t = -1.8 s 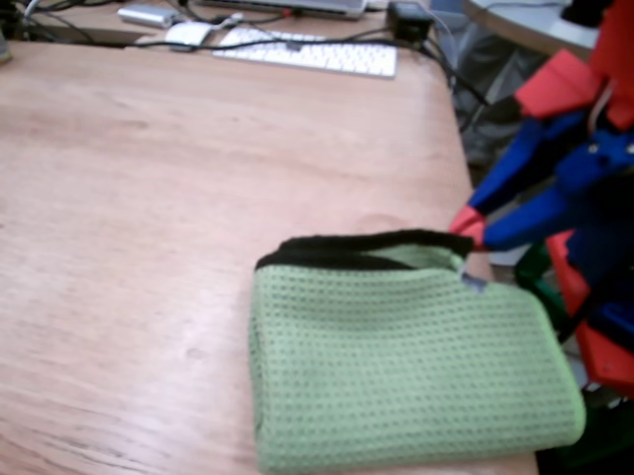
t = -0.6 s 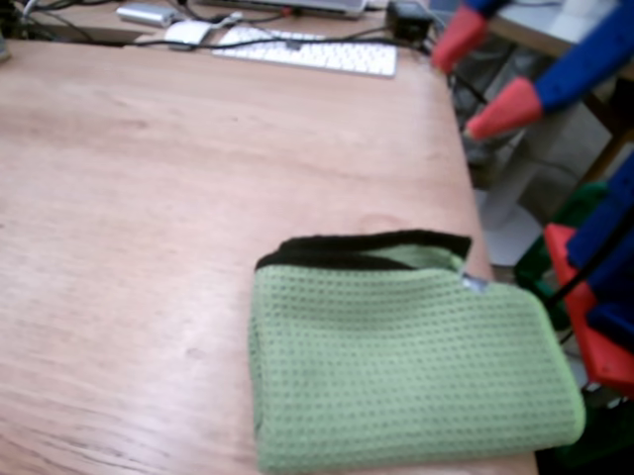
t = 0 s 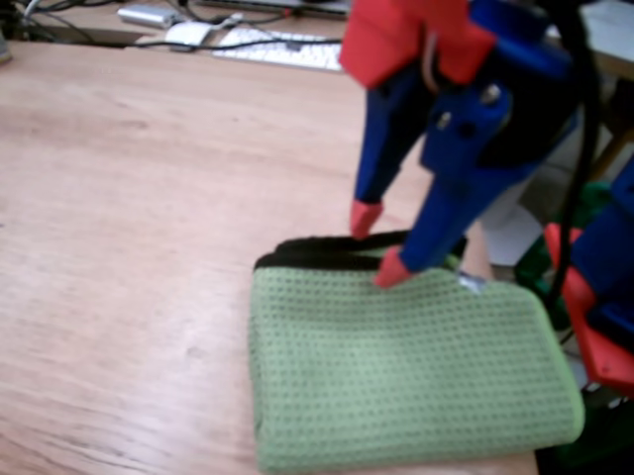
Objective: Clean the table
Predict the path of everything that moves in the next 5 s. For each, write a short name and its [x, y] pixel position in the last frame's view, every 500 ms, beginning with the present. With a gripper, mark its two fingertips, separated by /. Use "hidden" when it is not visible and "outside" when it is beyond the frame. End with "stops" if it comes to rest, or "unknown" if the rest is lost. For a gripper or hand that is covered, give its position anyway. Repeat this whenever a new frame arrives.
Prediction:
folded green cloth: [405, 354] [405, 354] [405, 354] [371, 330] [338, 274] [401, 153] [464, 32] [250, 166] [301, 138] [352, 110] [359, 101]
blue gripper with red tips: [359, 236]/[378, 283] [346, 231]/[379, 298] [333, 226]/[379, 313] [309, 241]/[340, 303] [284, 263]/[287, 283] outside outside [241, 140]/[232, 151] [295, 117]/[288, 126] [349, 94]/[344, 101] [353, 86]/[349, 93]

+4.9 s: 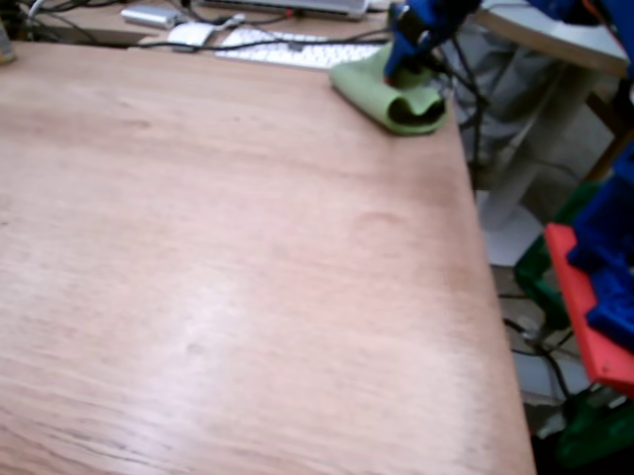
folded green cloth: [392, 88] [225, 153] [57, 218] [142, 151] [225, 99] [304, 110] [383, 122] [442, 167] [420, 350] [413, 393] [410, 387]
blue gripper with red tips: [392, 75]/[388, 81] [196, 128]/[194, 139] [0, 180]/[0, 196] [121, 128]/[117, 138] [229, 86]/[223, 92] [292, 83]/[285, 92] [354, 81]/[347, 91] [396, 118]/[391, 131] [357, 312]/[362, 329] [339, 353]/[384, 431] [374, 306]/[413, 374]

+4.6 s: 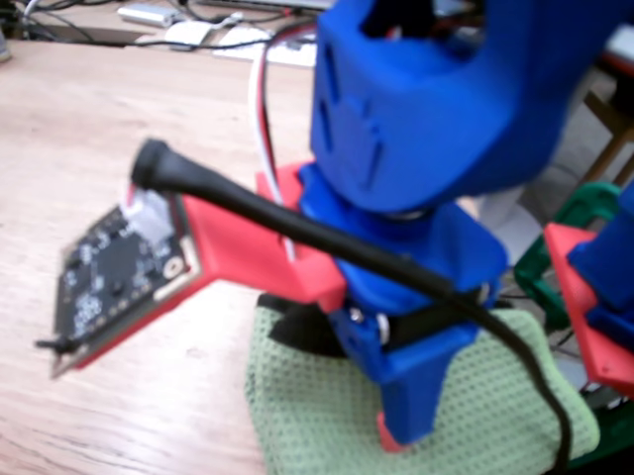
folded green cloth: [412, 395] [409, 385] [406, 376] [404, 368] stops
blue gripper with red tips: [337, 354]/[390, 446] [383, 293]/[418, 357] [429, 233]/[446, 267] [463, 190]/[466, 201] [449, 221]/[452, 230] [446, 227]/[449, 236] stops

